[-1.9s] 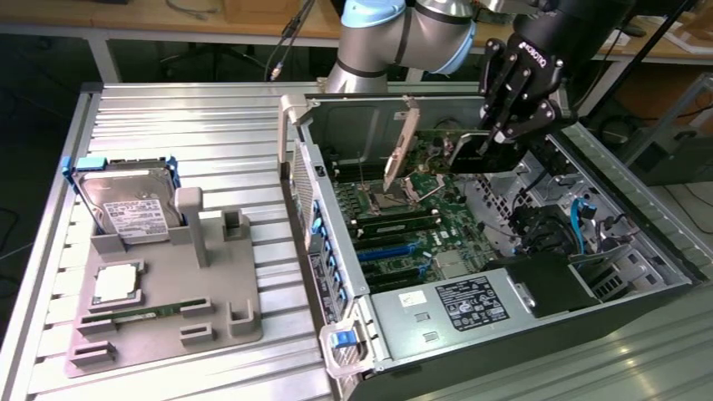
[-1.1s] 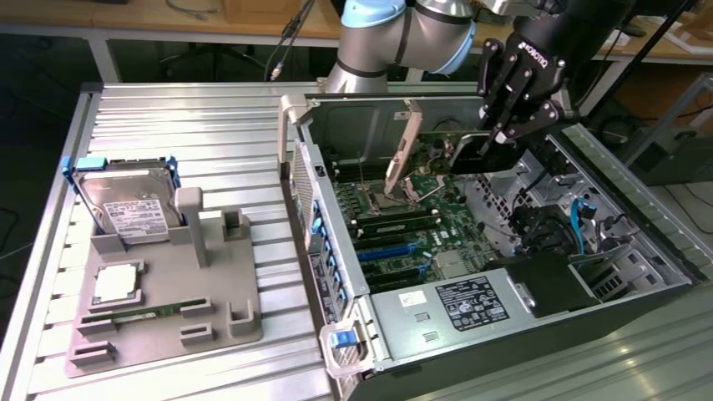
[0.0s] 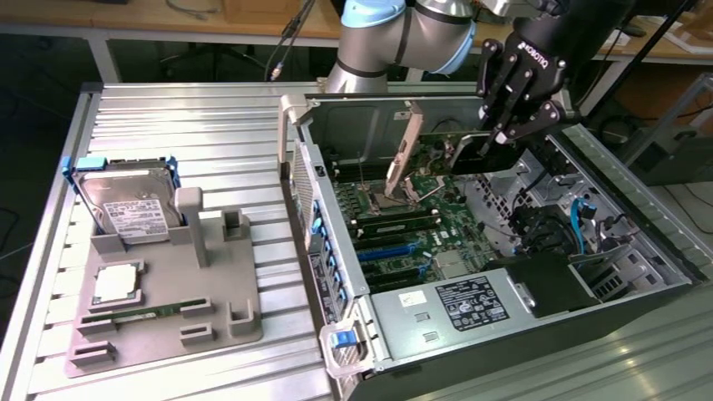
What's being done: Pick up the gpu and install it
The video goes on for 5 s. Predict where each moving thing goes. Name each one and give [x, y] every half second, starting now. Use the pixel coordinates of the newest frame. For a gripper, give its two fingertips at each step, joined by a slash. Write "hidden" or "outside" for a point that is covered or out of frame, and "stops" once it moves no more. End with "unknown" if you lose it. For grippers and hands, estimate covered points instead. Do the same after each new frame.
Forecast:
graphics card with metal bracket: [458, 153] [457, 155] [457, 157] [456, 158] [456, 159] [456, 160] [455, 161] [455, 161] [453, 163] stops

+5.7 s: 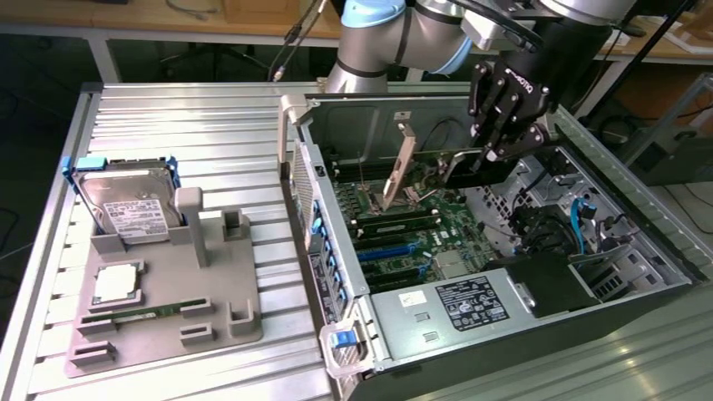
graphics card with metal bracket: [449, 170] [447, 173] [445, 175] [443, 177] [442, 179] [440, 182] [438, 184] [436, 187] [435, 190] stops
gripper: [472, 156]/[478, 166] [469, 158]/[476, 168] [467, 160]/[474, 171] [466, 162]/[472, 173] [464, 165]/[470, 175] [462, 168]/[468, 178] [459, 171]/[465, 182] [457, 175]/[463, 185] [456, 178]/[462, 188] [454, 181]/[460, 191] [452, 183]/[458, 194]

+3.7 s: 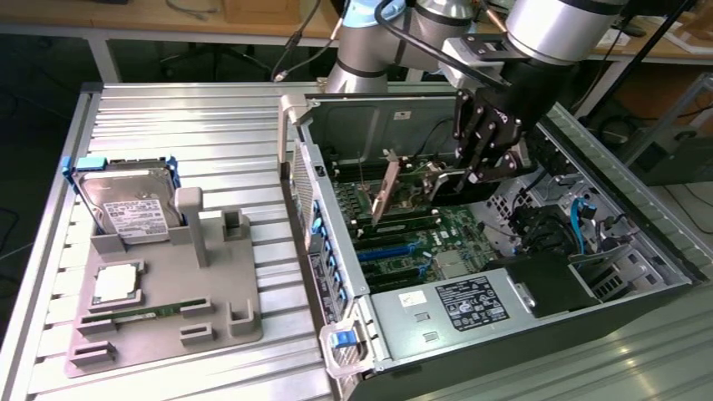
graphics card with metal bracket: [436, 188] [434, 190] [432, 193] [431, 195] [429, 197] [428, 198] stops
gripper: [457, 176]/[463, 186] [455, 179]/[461, 189] [453, 182]/[459, 192] [452, 185]/[457, 195] [450, 187]/[456, 197] [449, 190]/[454, 200] stops

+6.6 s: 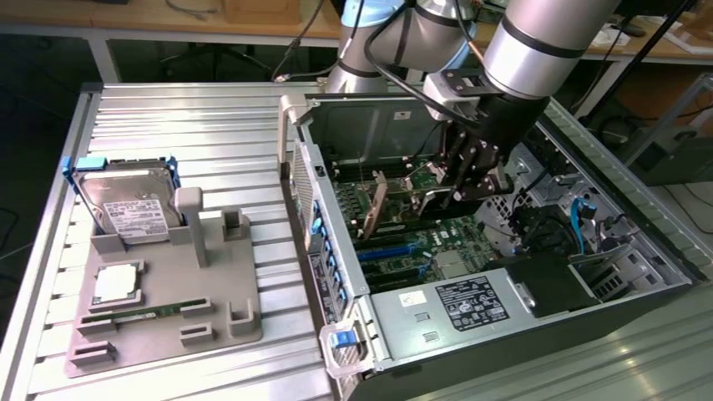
graphics card with metal bracket: [422, 203] [422, 203] [422, 203] [422, 203] [416, 206] [409, 209] [404, 212] [398, 216] [393, 219] stops
gripper: [444, 193]/[449, 203] [444, 193]/[449, 203] [444, 193]/[449, 203] [443, 194]/[448, 203] [437, 198]/[442, 207] [427, 203]/[432, 213] [422, 206]/[426, 216] [416, 208]/[421, 218] [411, 210]/[416, 220] stops

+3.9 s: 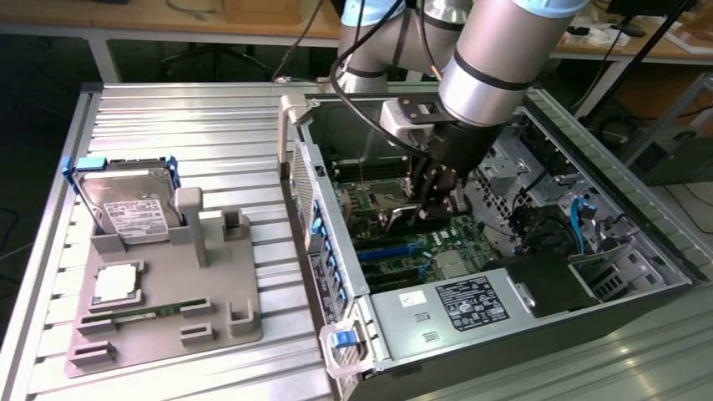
graphics card with metal bracket: [393, 218] [392, 221] [391, 222] [391, 224] [390, 226] [389, 228] [388, 229] stops
gripper: [412, 210]/[416, 220] [410, 212]/[414, 222] [409, 214]/[413, 224] [410, 216]/[415, 226] [410, 217]/[415, 227] [408, 219]/[412, 229] [404, 221]/[408, 231] stops

